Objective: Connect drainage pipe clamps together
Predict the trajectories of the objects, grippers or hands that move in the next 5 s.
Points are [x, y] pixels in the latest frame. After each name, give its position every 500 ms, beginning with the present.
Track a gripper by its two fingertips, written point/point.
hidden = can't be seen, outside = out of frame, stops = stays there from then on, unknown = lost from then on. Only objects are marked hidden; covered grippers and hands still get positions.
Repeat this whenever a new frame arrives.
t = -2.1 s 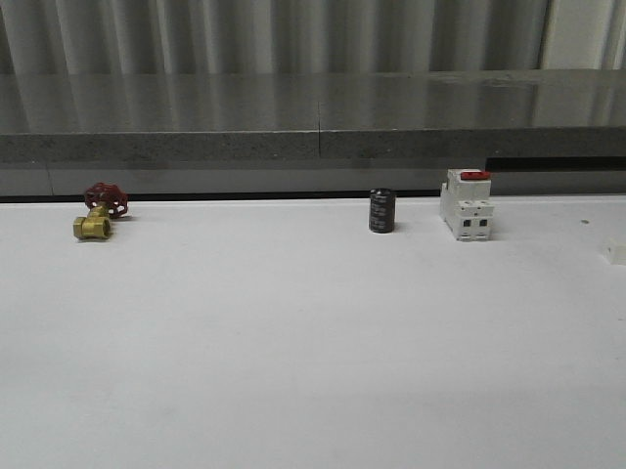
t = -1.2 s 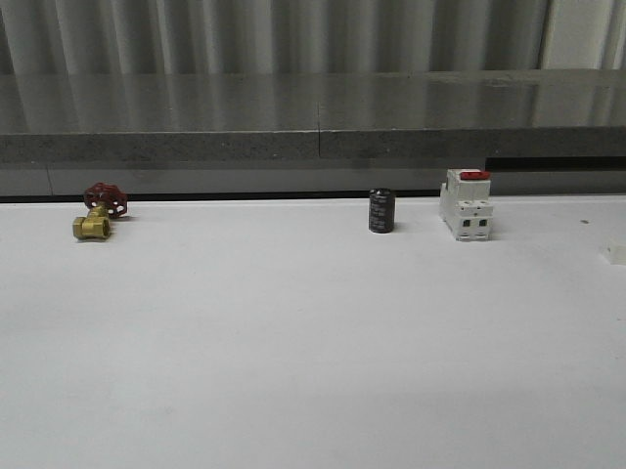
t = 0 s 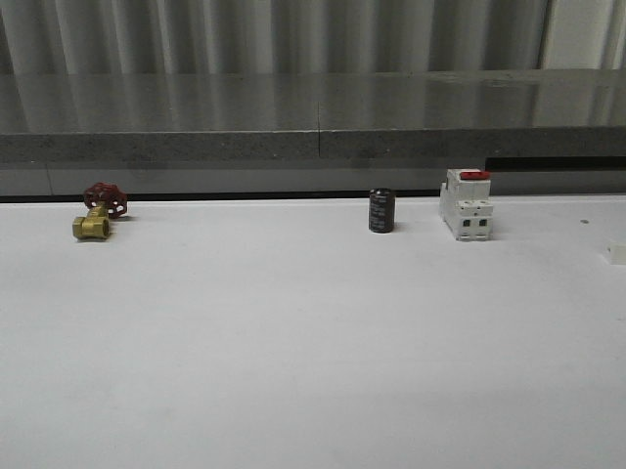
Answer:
white half-ring pipe clamp: hidden hidden hidden hidden hidden hidden hidden [50, 201] [208, 260] [232, 291] [233, 305]
robot's left gripper: outside outside outside outside outside outside outside [1, 201]/[25, 197] [180, 276]/[202, 273] [198, 292]/[219, 290] [188, 301]/[231, 297]

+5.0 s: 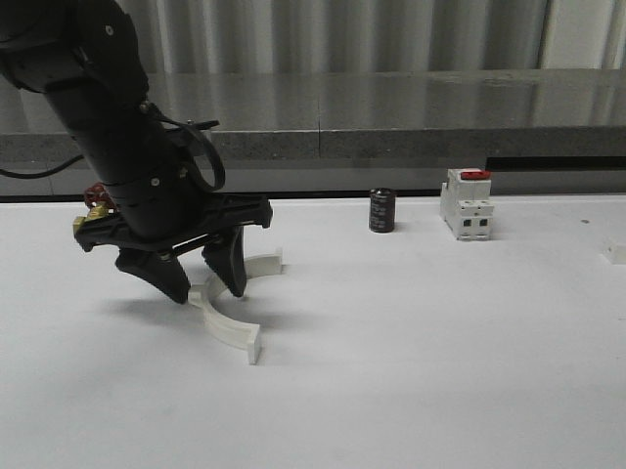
robot's left gripper: [188, 301]/[231, 297] [155, 221]/[214, 221] outside outside outside outside stops

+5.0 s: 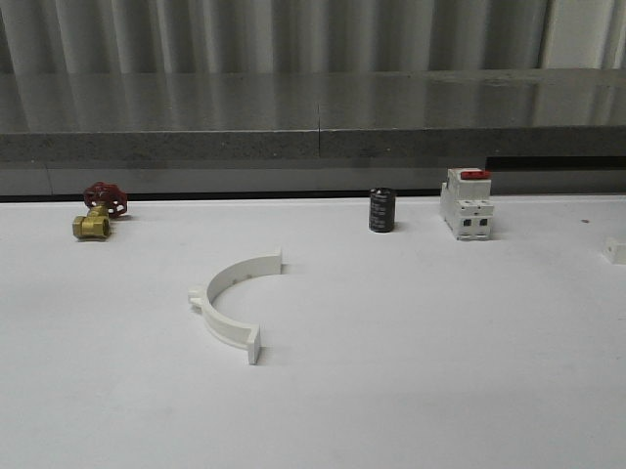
white half-ring pipe clamp: [617, 252] [617, 252] [616, 251] [551, 240] [444, 221] [358, 261] [335, 282] [331, 286] [321, 300] [312, 303] [309, 304]
robot's right gripper: outside outside outside outside [500, 224]/[523, 226] [369, 253]/[391, 253] [354, 275]/[376, 276] [350, 287]/[372, 288] [346, 295]/[368, 296] [337, 300]/[359, 303] [334, 301]/[356, 304]

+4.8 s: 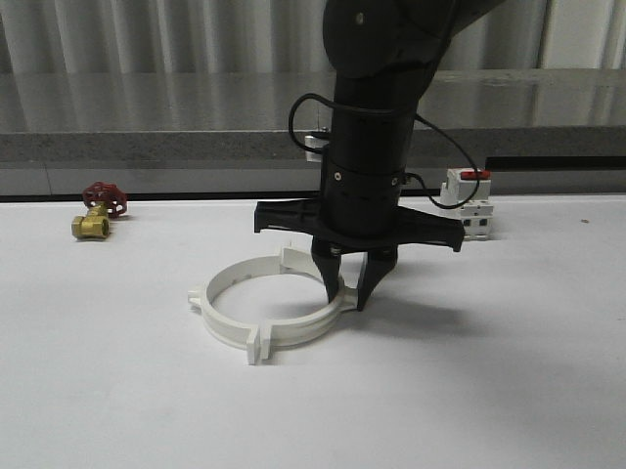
robot's right gripper: [335, 300]/[357, 303] [327, 300]/[362, 305] [317, 285]/[364, 287] [398, 127]/[444, 127] outside outside outside outside outside outside outside

